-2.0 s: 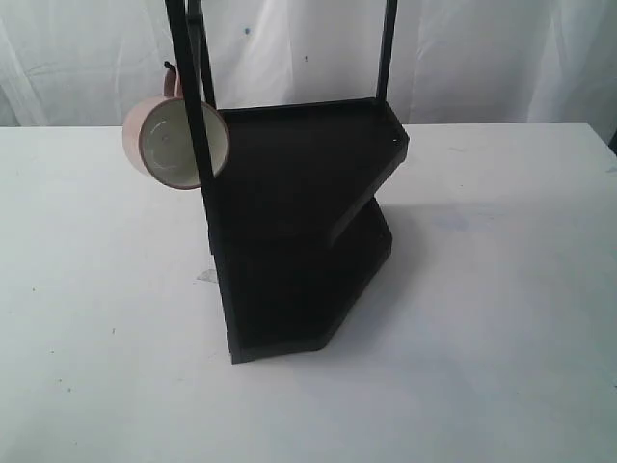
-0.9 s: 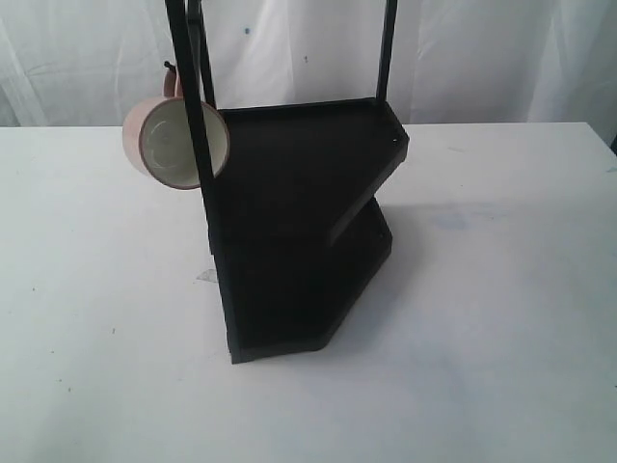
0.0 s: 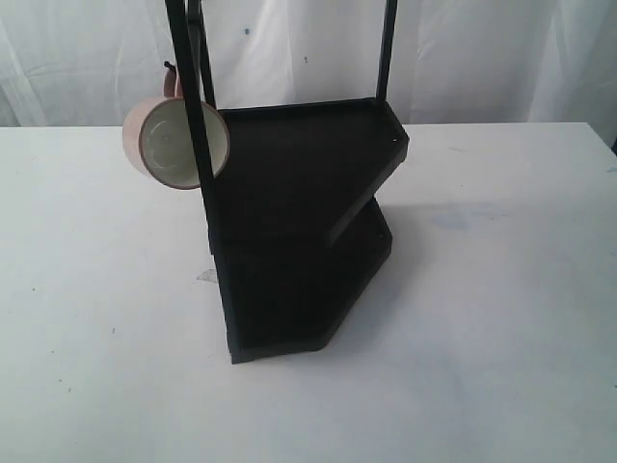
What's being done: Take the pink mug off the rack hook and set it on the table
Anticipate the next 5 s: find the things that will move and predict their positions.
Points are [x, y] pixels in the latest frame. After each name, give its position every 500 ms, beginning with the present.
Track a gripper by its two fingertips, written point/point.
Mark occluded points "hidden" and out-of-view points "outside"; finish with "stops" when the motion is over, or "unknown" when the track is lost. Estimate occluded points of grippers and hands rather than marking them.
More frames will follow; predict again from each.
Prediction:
robot's left gripper: outside outside outside [29, 253]/[33, 254] [105, 218]/[109, 219] [119, 135]/[127, 143] [109, 124]/[155, 179] [109, 88]/[153, 157] [126, 97]/[169, 161] [129, 97]/[171, 157] [138, 112]/[173, 162]

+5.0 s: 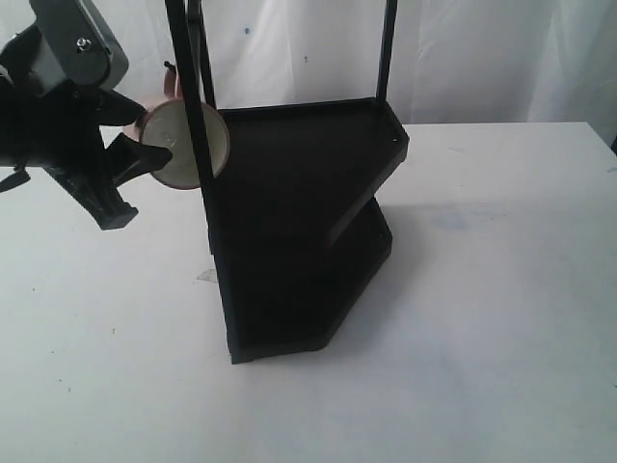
pink mug: [175, 139] [167, 132] [166, 131] [164, 133] [163, 135] [160, 127] [146, 118] [124, 109] [114, 126] [113, 178] [116, 202]
black shelf rack with hook: [291, 197] [291, 197] [293, 197] [298, 198] [306, 199] stops
robot's left gripper: [138, 112]/[173, 162] [141, 101]/[154, 118] [140, 94]/[150, 106] [136, 91]/[144, 100] [126, 87]/[134, 95] [121, 74]/[129, 83] [115, 62]/[123, 71] [101, 58]/[109, 67] [72, 52]/[80, 60] [49, 104]/[58, 108] [106, 210]/[113, 213]

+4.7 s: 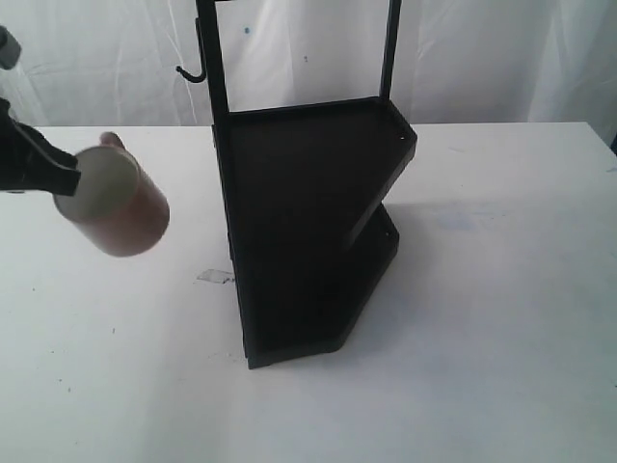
pink mug: [113, 199] [119, 204] [125, 210] [131, 215] [168, 245] [171, 257] [173, 261] [177, 269] [180, 274] [181, 276] [182, 279]
robot's left gripper: [65, 160]/[73, 163] [134, 219]/[141, 222] [138, 205]/[145, 209] [96, 171]/[104, 174] [132, 208]/[139, 210] [139, 225]/[146, 227] [143, 224]/[149, 226] [146, 239]/[153, 240] [149, 242]/[155, 244] stops

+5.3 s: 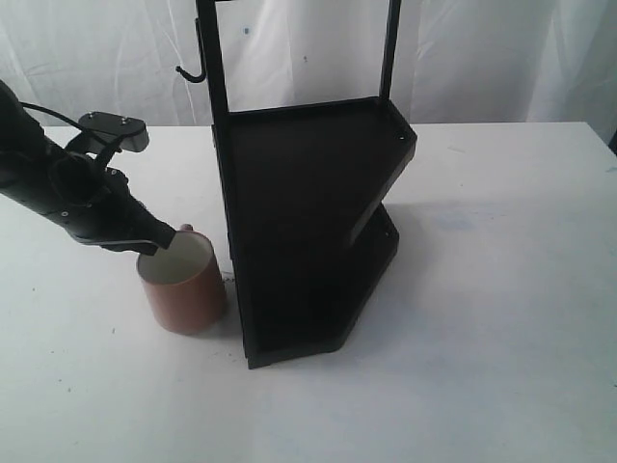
robot's left gripper: [152, 246]/[159, 248] [152, 247]/[159, 249] [139, 244]/[173, 254] [116, 157]/[155, 170] outside outside outside outside outside outside outside

